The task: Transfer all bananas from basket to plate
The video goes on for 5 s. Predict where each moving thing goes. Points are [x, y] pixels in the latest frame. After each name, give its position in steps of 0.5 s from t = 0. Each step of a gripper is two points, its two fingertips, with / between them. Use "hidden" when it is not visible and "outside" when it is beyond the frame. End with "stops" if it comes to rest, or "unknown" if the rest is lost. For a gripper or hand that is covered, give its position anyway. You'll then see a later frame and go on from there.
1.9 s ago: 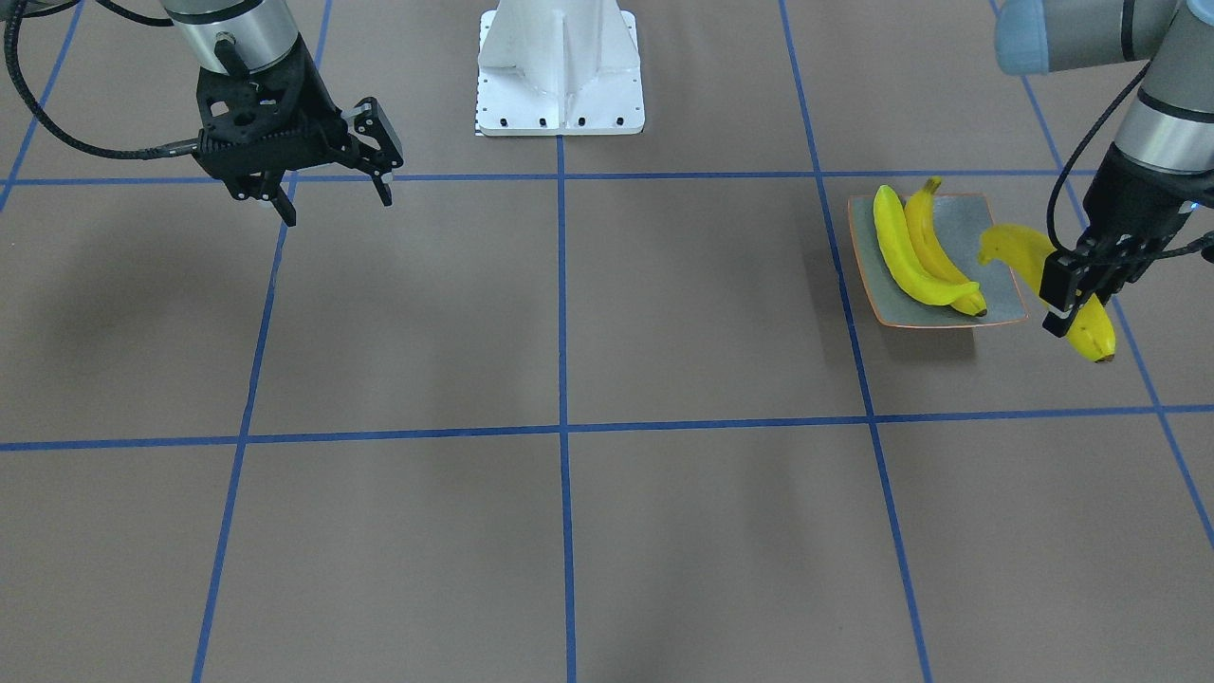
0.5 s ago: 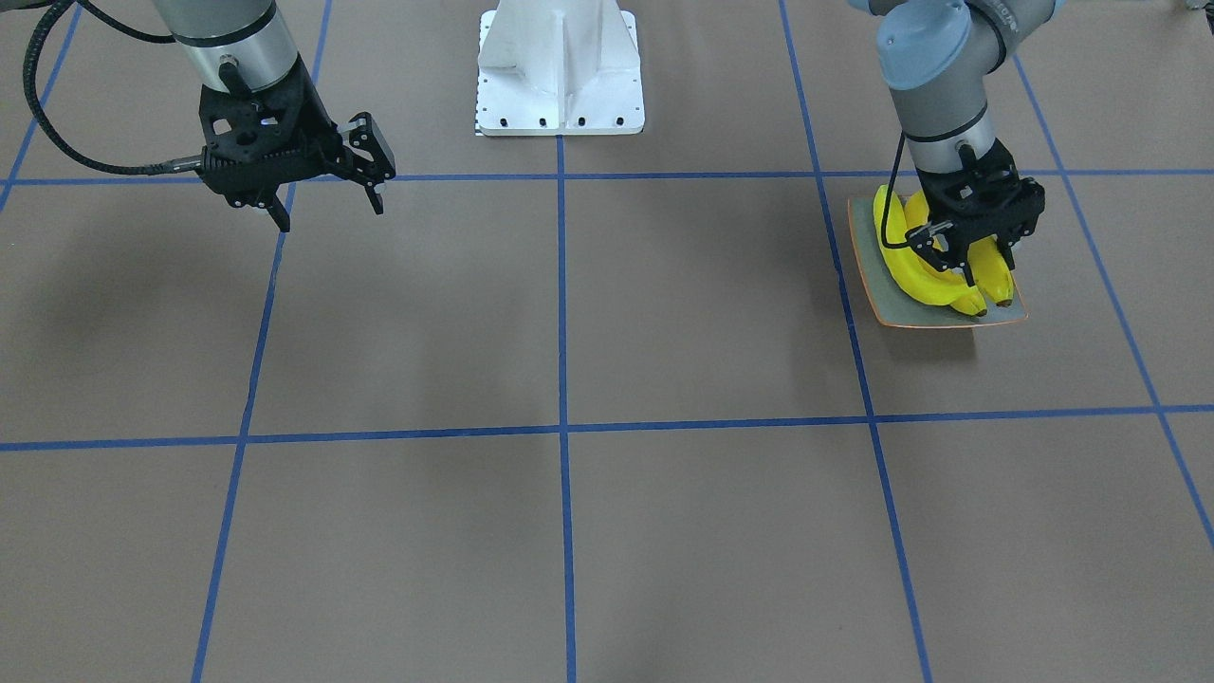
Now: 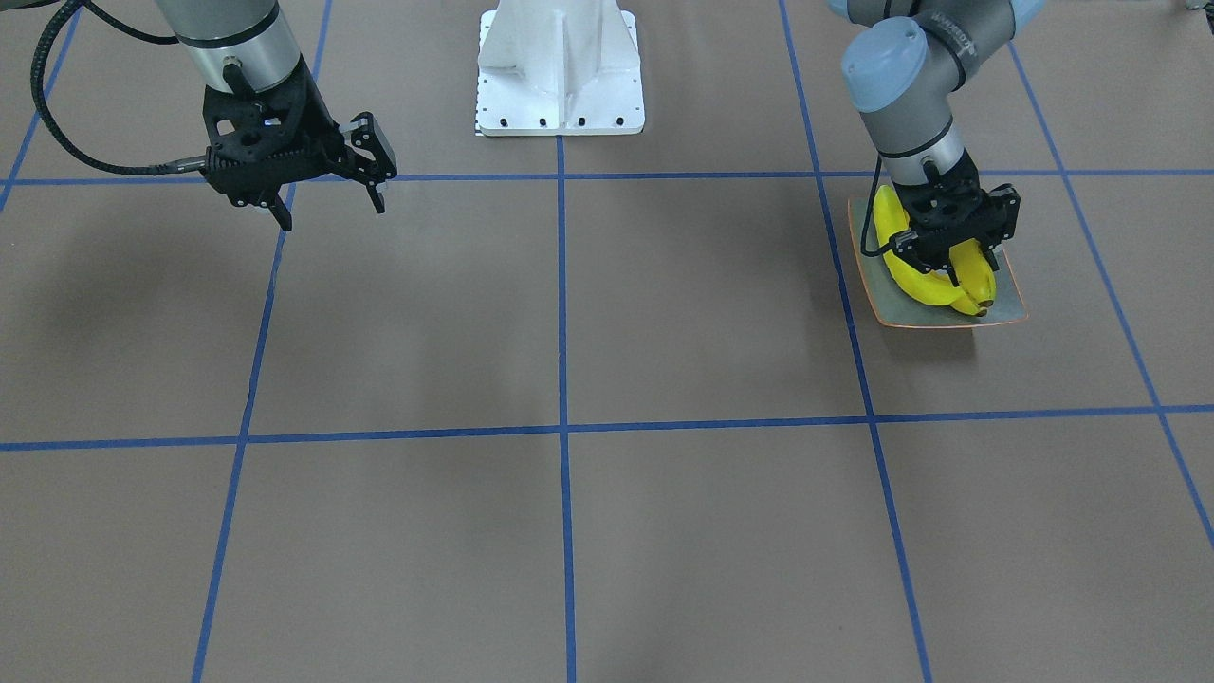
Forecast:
yellow banana: [964, 256] [953, 258] [942, 261] stops
robot's left gripper: [991, 268]/[957, 281] [966, 279]/[934, 290] [959, 281]/[926, 293] [968, 271]/[899, 295] [972, 280]/[895, 302] [975, 276]/[890, 292] [972, 276]/[886, 286] [972, 280]/[886, 290] [969, 282]/[884, 292] [966, 283]/[881, 293] [959, 285]/[873, 295]
robot's right gripper: [381, 211]/[296, 227] [381, 211]/[297, 227] [381, 210]/[298, 226] [382, 209]/[299, 225] [379, 208]/[295, 224] [306, 217]/[218, 232] [68, 225]/outside outside outside outside outside

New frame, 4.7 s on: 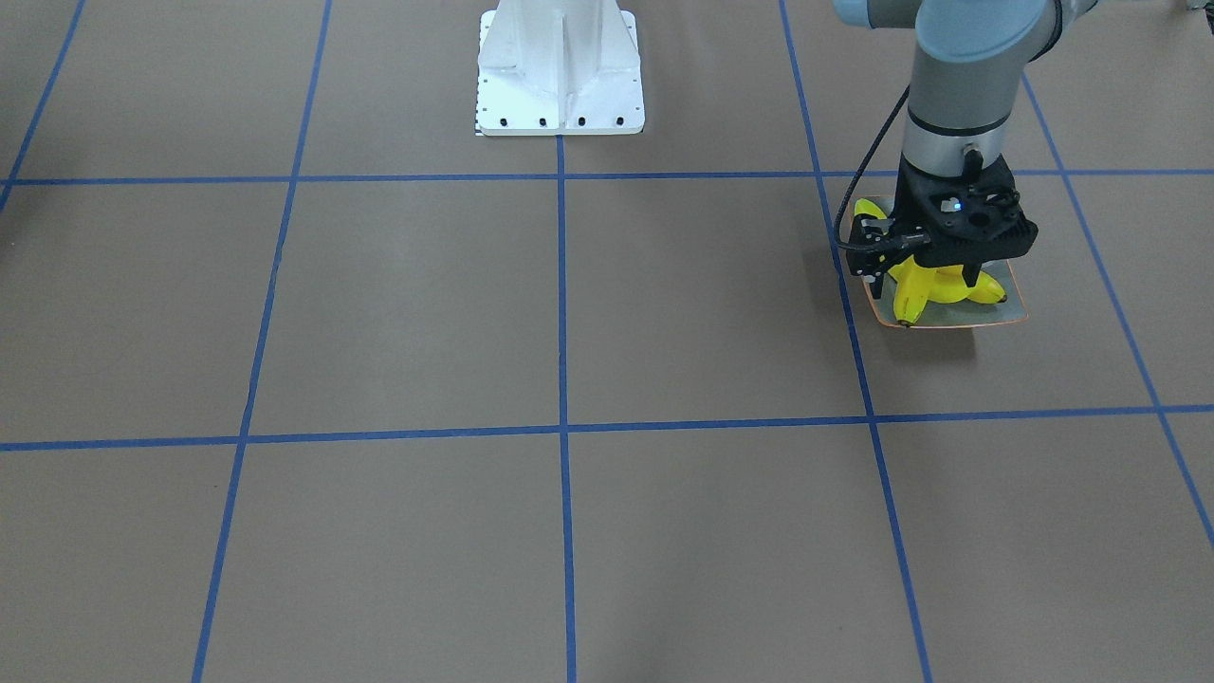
yellow banana: hidden hidden hidden hidden hidden hidden hidden hidden hidden [87, 423] [235, 344]
robot's left gripper: [964, 283]/[878, 293] [957, 288]/[872, 298] [957, 293]/[872, 303] [955, 299]/[870, 308] [955, 299]/[870, 309] [955, 299]/[870, 309] [955, 299]/[871, 309] [957, 301]/[873, 311] [942, 325]/[860, 333] [890, 362]/[815, 370] [806, 350]/[742, 349]
robot's right gripper: outside outside outside outside outside outside outside outside outside [91, 374]/[41, 389] [292, 291]/[252, 305]

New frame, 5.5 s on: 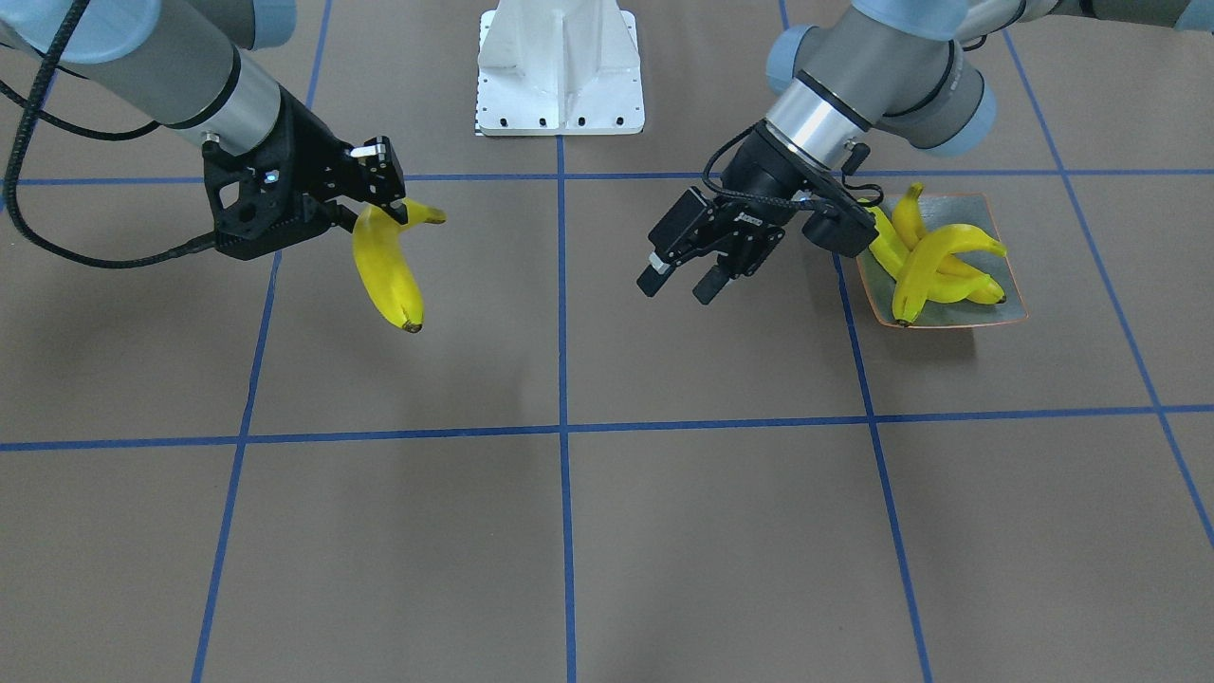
yellow banana: [387, 262] [436, 237] [486, 212] [502, 202] [511, 196] stops
robot's left gripper: [697, 300]/[645, 291] [622, 258]/[572, 246] [586, 237]/[536, 225] [573, 232]/[522, 221] [560, 228]/[508, 218] [548, 218]/[496, 209] [539, 216]/[492, 207] [531, 218]/[493, 211] [523, 216]/[489, 210] stops
robot's right gripper: [408, 218]/[373, 230] [479, 184]/[445, 198] [502, 171]/[469, 185] [515, 162]/[482, 177] [521, 156]/[487, 171] [524, 154]/[491, 170] [524, 153]/[491, 168] [524, 153]/[491, 168] [523, 154]/[490, 169] [523, 152]/[490, 167] [532, 141]/[474, 169]

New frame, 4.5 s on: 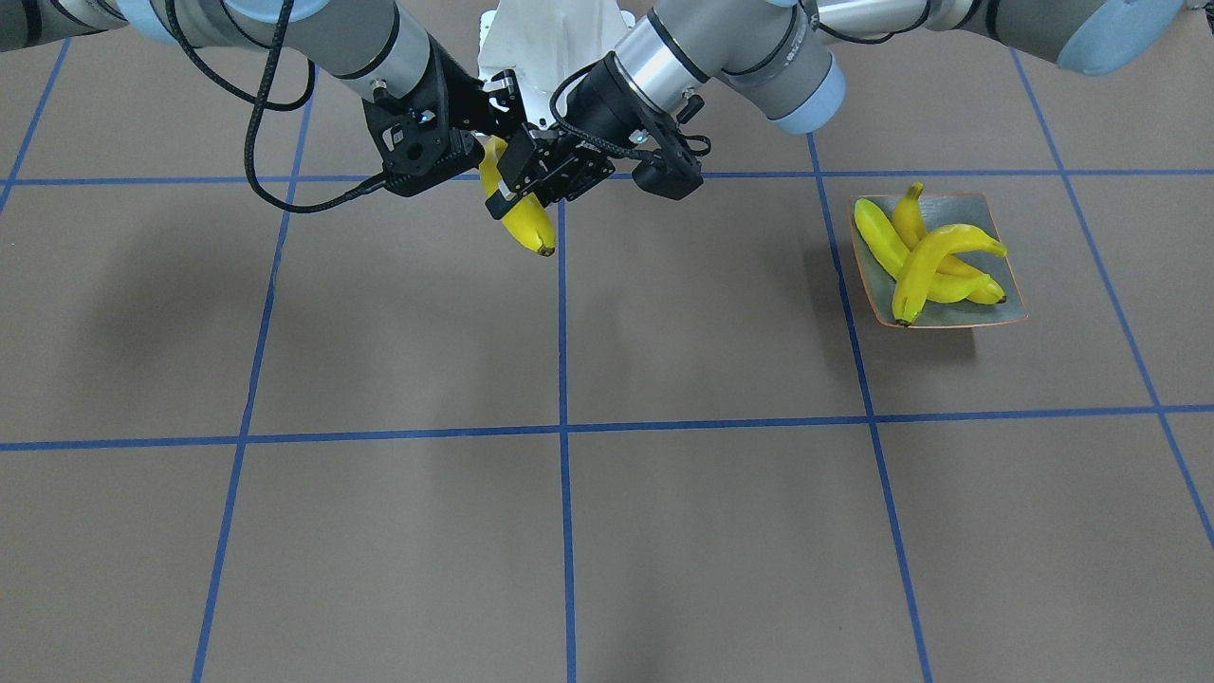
yellow banana: [514, 195] [516, 195] [546, 206] [630, 228] [727, 229] [825, 231] [902, 231] [915, 231] stops
robot's left gripper: [519, 218]/[494, 213] [520, 218]/[495, 213] [541, 230]/[516, 228] [640, 265]/[616, 269] [738, 266]/[712, 266] [832, 253]/[806, 248] [903, 254]/[878, 247] [919, 255]/[894, 246] stops
robot's right gripper: [523, 152]/[490, 167] [532, 141]/[473, 169] [487, 162]/[415, 192] [384, 219]/[310, 236] [376, 236]/[302, 250] [392, 247]/[318, 259] [395, 258]/[321, 269] [395, 262]/[321, 272] stops

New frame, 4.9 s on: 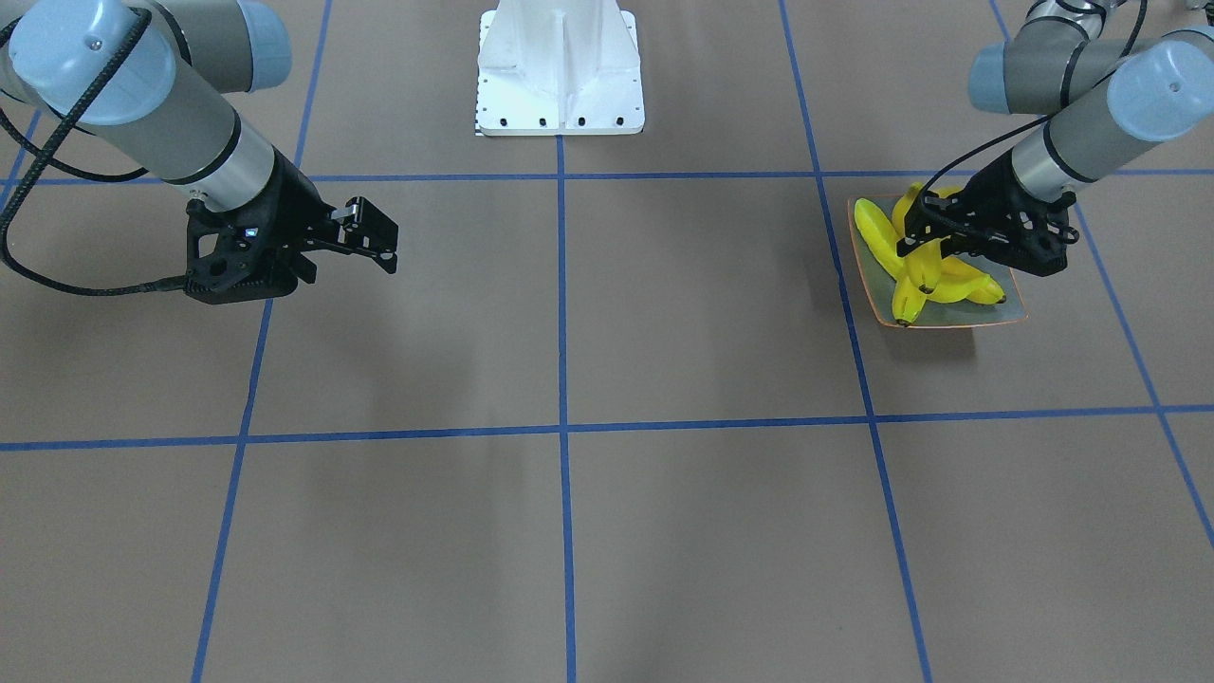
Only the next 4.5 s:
robot's left gripper: [924, 259]/[898, 251] [929, 259]/[892, 247] [939, 257]/[884, 237] [970, 274]/[912, 257] [1127, 325]/[1060, 312] outside/[1207, 335] outside outside outside outside
robot's right gripper: [393, 268]/[320, 277] [394, 268]/[320, 277] [393, 269]/[320, 278] [384, 277]/[309, 286] [347, 307]/[268, 314] [157, 322]/[64, 335] outside outside outside outside

